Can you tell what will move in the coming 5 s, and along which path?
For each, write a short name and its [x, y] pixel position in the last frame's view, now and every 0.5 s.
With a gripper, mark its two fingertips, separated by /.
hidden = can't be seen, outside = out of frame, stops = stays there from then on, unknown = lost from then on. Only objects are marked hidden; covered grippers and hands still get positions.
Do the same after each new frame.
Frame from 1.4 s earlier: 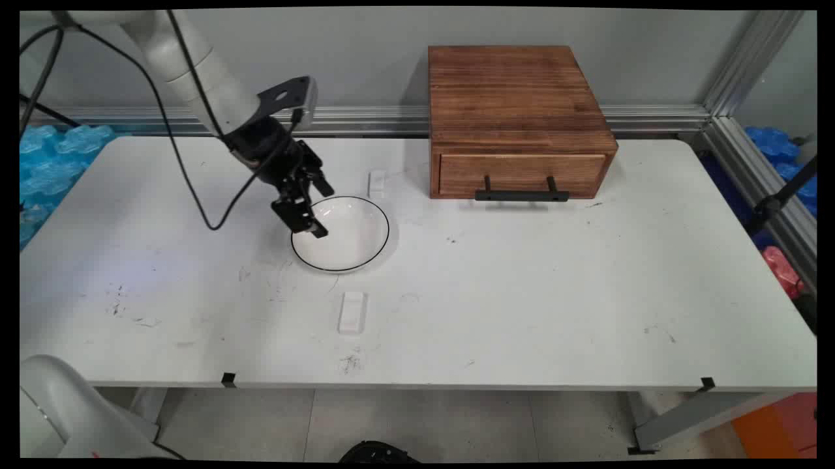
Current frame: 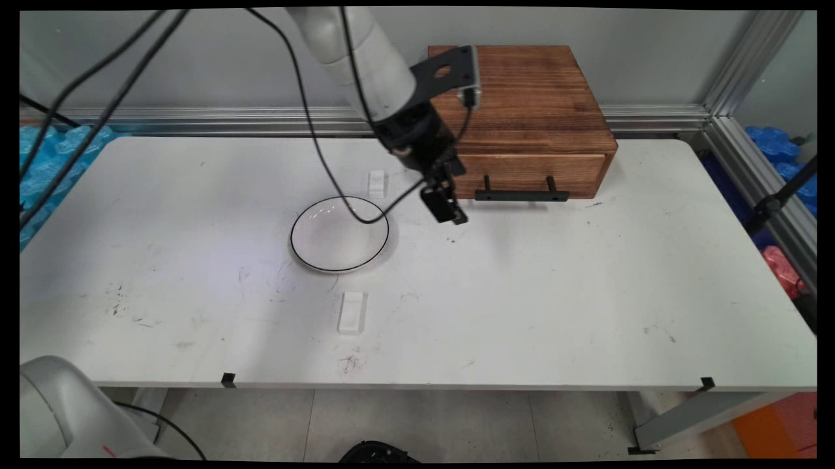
robot gripper: [461, 220]/[458, 173] [482, 223]/[477, 177] [503, 226]/[497, 180] [518, 228]/[511, 183] [523, 229]/[515, 184] [526, 230]/[518, 186] [525, 233]/[518, 188] [525, 236]/[518, 191] [526, 241]/[519, 194] [528, 248]/[521, 199] [529, 257]/[522, 207]

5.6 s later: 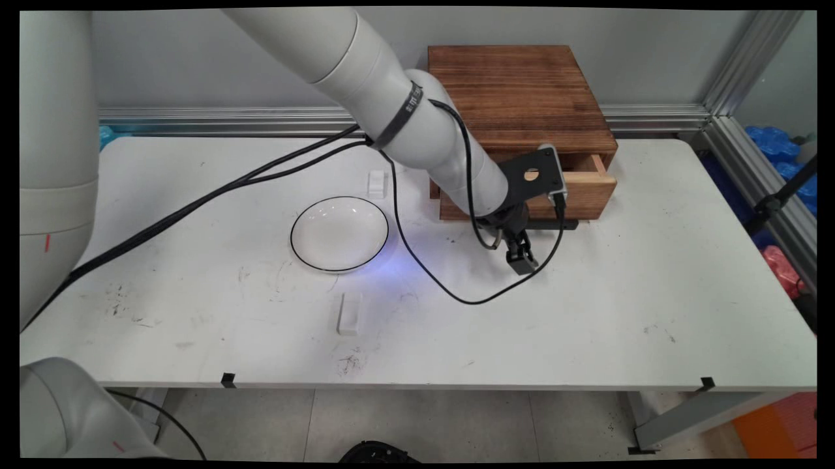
wooden drawer with black handle: [517, 149] [519, 157] [521, 165] [523, 173] [526, 182] [528, 191] [531, 200] [534, 208] [535, 214] [536, 219] [537, 225]
metal fork: hidden hidden hidden [508, 163] [509, 172] [511, 181] [513, 190] [515, 196] [517, 201] [518, 206] [519, 210]
metal table knife: hidden [517, 184] [519, 192] [521, 201] [523, 212] [525, 223] [527, 233] [528, 240] [530, 247] [531, 253] [532, 259]
white cutlery holder: hidden [532, 162] [534, 169] [536, 178] [539, 188] [541, 197] [543, 207] [545, 214] [547, 221] [549, 226] [550, 231]
robot gripper: [528, 271]/[521, 220] [527, 286]/[521, 234] [526, 299]/[520, 245] [526, 312]/[519, 256] [521, 328]/[517, 269] [517, 343]/[514, 283] [514, 359]/[511, 296] [511, 372]/[509, 307] [510, 383]/[508, 315] [510, 393]/[508, 324] [510, 401]/[508, 331]

